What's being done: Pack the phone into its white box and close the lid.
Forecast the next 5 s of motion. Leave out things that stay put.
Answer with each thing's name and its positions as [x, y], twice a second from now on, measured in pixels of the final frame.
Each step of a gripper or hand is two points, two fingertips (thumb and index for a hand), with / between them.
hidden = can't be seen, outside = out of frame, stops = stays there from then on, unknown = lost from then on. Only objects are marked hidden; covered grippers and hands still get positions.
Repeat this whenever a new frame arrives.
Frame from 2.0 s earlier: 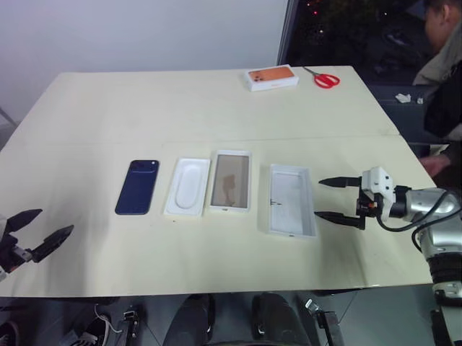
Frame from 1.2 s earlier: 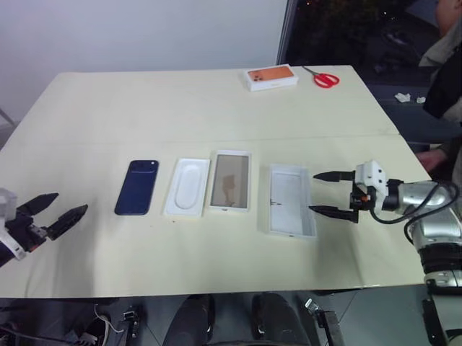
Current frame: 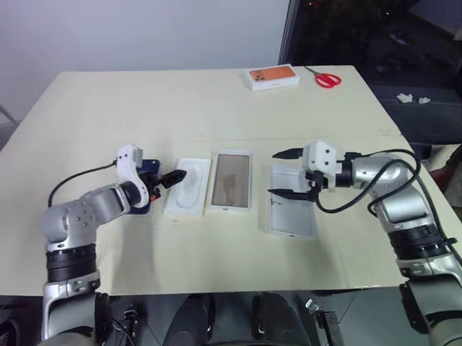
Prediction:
white insert tray: [188, 187] [189, 187] [192, 187] [194, 190] [167, 169] [167, 167] [181, 162] [196, 166] [211, 178] [215, 183] [215, 183]
white box base with brown interior: [231, 181] [231, 181] [232, 181] [236, 182] [236, 181] [237, 177] [224, 180] [218, 185] stops
left gripper: [186, 172]/[182, 177] [192, 176]/[187, 182] [187, 184]/[182, 189] [186, 187]/[183, 190] [157, 169]/[154, 172] [158, 167]/[155, 171] [171, 161]/[168, 164] [186, 165]/[183, 169] [202, 174]/[199, 179] [201, 174]/[203, 180] [187, 171]/[199, 180]
right gripper: [272, 156]/[267, 190] [271, 155]/[265, 190] [259, 169]/[256, 203] [260, 169]/[256, 203] [235, 173]/[230, 204] [233, 200]/[232, 205] [222, 204]/[221, 210] [232, 189]/[229, 212] [259, 170]/[254, 197] [252, 171]/[246, 194] [231, 184]/[228, 197]
human hand: outside [440, 190]/[448, 204] [445, 195]/[453, 210] [435, 180]/[443, 195] [435, 183]/[443, 195] [436, 181]/[440, 192] [435, 164]/[437, 173] [443, 169]/[448, 178] outside outside outside

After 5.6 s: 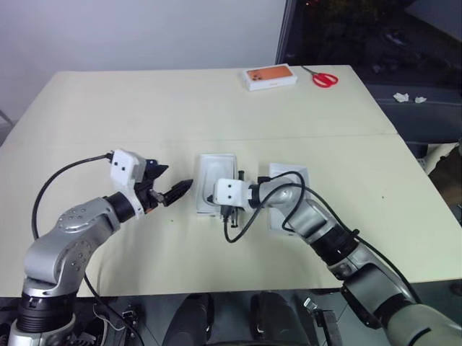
dark blue phone: [138, 187] [137, 187] [135, 187] [133, 188] [131, 188] [133, 188] [147, 188] [153, 189] [158, 190] stops
left gripper: [169, 167]/[193, 180] [172, 167]/[196, 181] [166, 167]/[189, 179] [127, 171]/[146, 177] [110, 178]/[113, 180] [124, 184]/[122, 188] [142, 186]/[138, 190] [149, 188]/[144, 191] [157, 188]/[152, 192] [162, 191]/[158, 194] [160, 198]/[157, 202]
right gripper: [207, 198]/[207, 201] [212, 199]/[212, 202] [207, 192]/[207, 194] [193, 172]/[193, 174] [155, 187]/[155, 189] [157, 192]/[157, 195] [157, 194]/[157, 197] [158, 195]/[158, 198] stops

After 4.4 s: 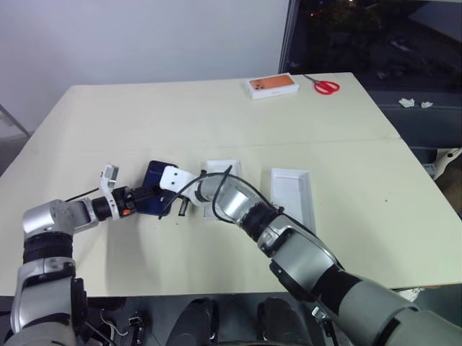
dark blue phone: [157, 188] [156, 192] [156, 189] [149, 186] [154, 192] [159, 192] [159, 192] [150, 176] [164, 179] [194, 191] [209, 199]
white insert tray: [223, 188] [220, 188] [219, 189] [219, 187] [216, 185] [219, 187] [220, 187] [214, 196] [213, 202] stops
white box base with brown interior: [223, 190] [220, 190] [219, 190] [219, 189] [216, 187] [219, 188] [220, 188] [214, 197] [213, 204] stops
left gripper: [162, 189]/[159, 192] [160, 197]/[157, 201] [160, 200]/[157, 203] [158, 195]/[155, 200] [161, 200]/[158, 204] [165, 200]/[162, 204] [165, 200]/[162, 204] [157, 185]/[154, 189] [170, 188]/[167, 193] [200, 202]/[197, 205] [212, 203]/[208, 207]
right gripper: [162, 196]/[162, 199] [161, 197]/[161, 200] [161, 197]/[161, 200] [157, 166]/[148, 195] [219, 201]/[218, 231] [217, 208]/[216, 223] [217, 208]/[215, 220] [210, 219]/[209, 231] [211, 215]/[209, 240] [241, 196]/[239, 224] [245, 195]/[241, 222]

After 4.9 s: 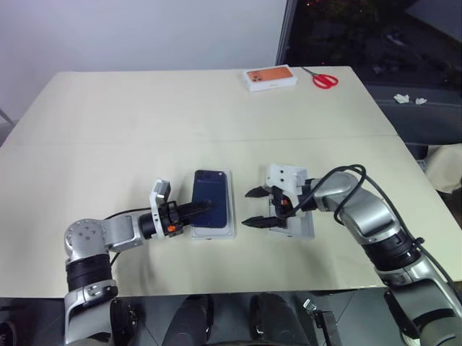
dark blue phone: [209, 199] [209, 199] [212, 201] [215, 204] [218, 203] [234, 201] [267, 199] [289, 201] [287, 200] [278, 197] [275, 195]
white insert tray: [212, 203] [212, 203] [214, 204] [215, 204] [218, 203] [234, 201] [267, 200] [289, 201] [287, 200] [278, 197] [275, 195]
white box base with brown interior: [212, 204] [212, 204] [214, 204] [215, 205] [218, 204] [234, 202] [267, 201] [289, 202] [287, 202] [278, 199] [276, 197]
white box lid with blue phone picture: [291, 201] [291, 201] [291, 201] [291, 201] [293, 202] [306, 204] [333, 208] [351, 213] [357, 210] [355, 206] [355, 204]
left gripper: [213, 204]/[209, 208] [209, 200]/[205, 206] [194, 196]/[191, 201] [179, 192]/[177, 195] [189, 208]/[187, 210] [213, 200]/[212, 203] [247, 195]/[246, 198] [268, 196]/[267, 199] [264, 200]/[262, 202] [237, 192]/[236, 194] [196, 182]/[204, 193]
right gripper: [245, 195]/[241, 223] [245, 193]/[242, 220] [246, 192]/[242, 214] [246, 191]/[243, 207] [245, 198]/[245, 200] [254, 198]/[254, 201] [286, 199]/[286, 202] [308, 200]/[308, 203] [310, 201]/[310, 204] [304, 192]/[304, 194] [303, 192]/[305, 194]

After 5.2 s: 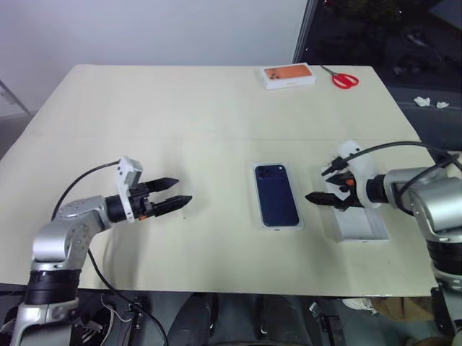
white box lid with blue phone picture: [356, 204] [356, 204] [355, 203] [353, 203] [352, 202] [348, 201] [346, 201] [345, 201] [335, 188] [314, 155] [251, 128]
left gripper: [179, 180]/[192, 197] [181, 183]/[192, 210] [185, 187]/[195, 218] [187, 188]/[198, 218] [189, 189]/[200, 219] [189, 187]/[200, 218] [190, 187]/[201, 217] [191, 188]/[203, 217] [192, 186]/[204, 216] [192, 184]/[204, 213] [190, 182]/[203, 209]
right gripper: [305, 196]/[308, 198] [317, 208]/[320, 210] [313, 214]/[319, 216] [309, 216]/[316, 219] [311, 214]/[317, 215] [318, 200]/[323, 199] [313, 201]/[323, 206] [310, 208]/[322, 213] [306, 198]/[313, 201] [289, 165]/[295, 167] [245, 132]/[250, 138]

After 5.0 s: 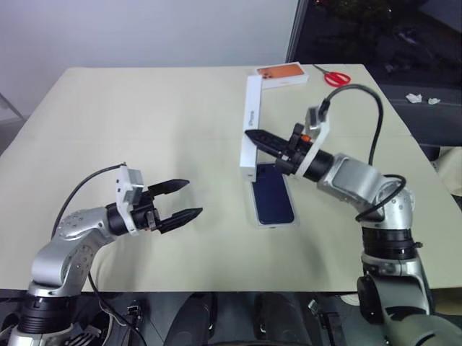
white box lid with blue phone picture: [251, 128] [240, 160] [234, 183] [234, 188] [238, 187] [253, 189] [265, 191] [269, 191] stops
left gripper: [190, 182]/[203, 209] [202, 182]/[211, 200] [218, 187]/[223, 193] [219, 188]/[222, 192] [224, 189]/[227, 193] [246, 187]/[248, 191] [256, 186]/[258, 190] [254, 189]/[256, 192] [251, 191]/[254, 194] [257, 184]/[260, 188] [247, 188]/[250, 191]
right gripper: [245, 132]/[250, 138] [235, 163]/[241, 168] [229, 186]/[236, 190] [230, 189]/[236, 194] [242, 179]/[247, 184] [283, 161]/[274, 171] [302, 158]/[288, 169] [297, 166]/[289, 173] [293, 174]/[290, 177] stops

